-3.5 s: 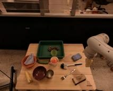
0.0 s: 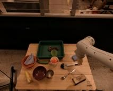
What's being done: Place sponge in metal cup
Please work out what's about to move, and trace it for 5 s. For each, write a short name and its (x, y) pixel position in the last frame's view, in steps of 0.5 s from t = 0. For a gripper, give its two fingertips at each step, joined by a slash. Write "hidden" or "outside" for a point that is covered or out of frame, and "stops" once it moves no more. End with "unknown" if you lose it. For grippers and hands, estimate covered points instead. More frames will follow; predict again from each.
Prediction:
robot's right gripper: (79, 64)/(75, 52) (81, 61)/(77, 50) (81, 60)/(75, 50) (80, 60)/(75, 50) (79, 59)/(74, 50) (80, 60)/(75, 50) (79, 61)/(75, 51) (79, 61)/(74, 52) (78, 59)/(75, 54) (77, 57)/(76, 56) (77, 56)/(76, 56)

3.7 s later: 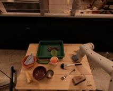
blue sponge: (77, 57) (76, 58) (76, 58) (75, 58) (75, 59) (75, 59) (74, 60) (72, 61) (70, 62) (68, 63) (67, 64)
robot's right gripper: (79, 61)/(74, 52) (77, 58)/(76, 55) (77, 56)/(76, 56) (77, 56)/(76, 56) (77, 58)/(76, 57) (76, 59)/(76, 59) (76, 60)/(75, 60) (75, 61)/(74, 61) (73, 63)/(73, 63) (71, 65)/(71, 64) (69, 66)/(69, 65)

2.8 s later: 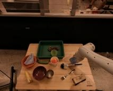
blue sponge: (75, 59) (73, 60) (71, 61) (69, 62) (67, 63) (66, 64) (64, 65) (62, 66) (60, 67) (58, 68) (57, 69)
robot's right gripper: (76, 59)/(75, 59) (75, 61)/(74, 60) (74, 62)/(73, 62) (73, 64)/(72, 64) (71, 65)/(70, 65) (68, 66)/(67, 66) (66, 67)/(65, 66) (63, 67)/(62, 67) (61, 68)/(61, 67) (59, 68)/(59, 67) (57, 68)/(56, 68)

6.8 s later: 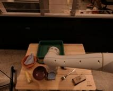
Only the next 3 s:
blue sponge: (52, 73) (51, 73) stops
robot's right gripper: (53, 72)/(52, 72) (51, 72)/(50, 72) (51, 71)/(49, 71) (55, 71)/(45, 71) (56, 71)/(43, 70) (56, 70)/(43, 69) (56, 67)/(43, 66)

